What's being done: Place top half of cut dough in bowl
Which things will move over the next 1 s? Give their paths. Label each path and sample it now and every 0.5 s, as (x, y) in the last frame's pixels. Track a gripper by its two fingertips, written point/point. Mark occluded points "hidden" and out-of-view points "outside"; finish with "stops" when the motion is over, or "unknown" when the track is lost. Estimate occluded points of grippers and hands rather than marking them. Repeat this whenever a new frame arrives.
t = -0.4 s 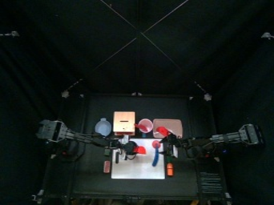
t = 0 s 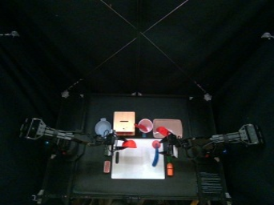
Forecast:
red dough half: (129, 144) (116, 131) (108, 124)
left gripper: (128, 147)/(127, 141) (114, 134)/(112, 128) (107, 127)/(105, 122)

